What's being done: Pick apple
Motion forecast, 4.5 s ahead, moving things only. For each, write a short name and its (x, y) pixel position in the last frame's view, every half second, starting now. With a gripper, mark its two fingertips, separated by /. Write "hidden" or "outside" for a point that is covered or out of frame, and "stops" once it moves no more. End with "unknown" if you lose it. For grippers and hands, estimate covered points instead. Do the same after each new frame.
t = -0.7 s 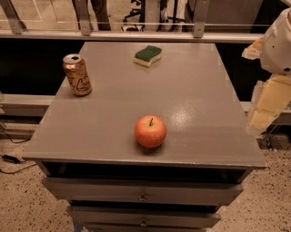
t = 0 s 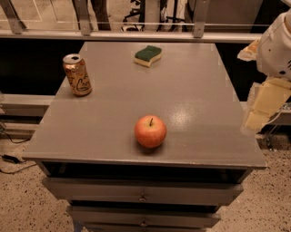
red apple: (151, 131) (151, 131) (151, 131) (151, 131) (151, 131) (151, 131) (149, 129) (151, 115) (160, 83) (166, 62)
robot gripper: (246, 132)/(239, 56) (228, 134)/(223, 65) (206, 140)/(203, 76) (183, 147)/(182, 87) (162, 151)/(161, 93) (153, 155)/(154, 97) (145, 149)/(146, 106) (142, 131)/(143, 103) (151, 100)/(153, 71) (157, 78)/(159, 49)

